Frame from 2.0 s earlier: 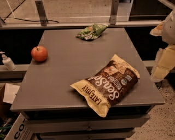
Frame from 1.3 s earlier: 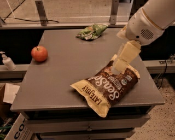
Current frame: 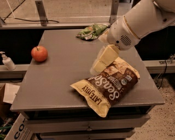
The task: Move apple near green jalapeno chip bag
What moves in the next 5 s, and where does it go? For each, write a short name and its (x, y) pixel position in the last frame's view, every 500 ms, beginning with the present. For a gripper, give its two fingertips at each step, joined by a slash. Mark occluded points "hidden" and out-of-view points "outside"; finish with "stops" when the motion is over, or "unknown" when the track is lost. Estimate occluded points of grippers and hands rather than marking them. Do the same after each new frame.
robot gripper: (94, 72)/(100, 39) (84, 73)/(93, 39) (73, 69)/(82, 38) (61, 67)/(71, 37) (50, 67)/(60, 39) (39, 67)/(50, 39) (32, 66)/(46, 40) (30, 66)/(46, 42) (30, 64)/(46, 43) (30, 60)/(44, 45) (31, 56)/(40, 46)

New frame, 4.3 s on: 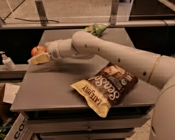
red apple: (39, 54) (38, 54) (42, 52) (49, 48) (56, 48) (66, 46) (79, 42) (92, 37) (96, 36) (97, 35) (100, 32)
robot gripper: (30, 62)/(45, 44) (31, 57)/(42, 46) (36, 54)/(45, 44) (42, 50)/(52, 40) (49, 49)/(59, 40) (59, 48)/(68, 38) (72, 43)/(81, 34) (85, 38)/(94, 30) (89, 37)/(98, 28) (91, 36)/(100, 28) (94, 33)/(102, 25)

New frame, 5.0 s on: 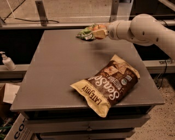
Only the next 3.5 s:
red apple: (100, 32) (100, 32) (100, 33) (100, 35) (100, 36) stops
robot gripper: (94, 33)/(102, 25) (94, 33)/(103, 26) (94, 34)/(102, 27) (94, 36)/(102, 29) (94, 36)/(102, 30) (94, 38)/(104, 30) (91, 42)/(106, 30) (93, 41)/(108, 29)

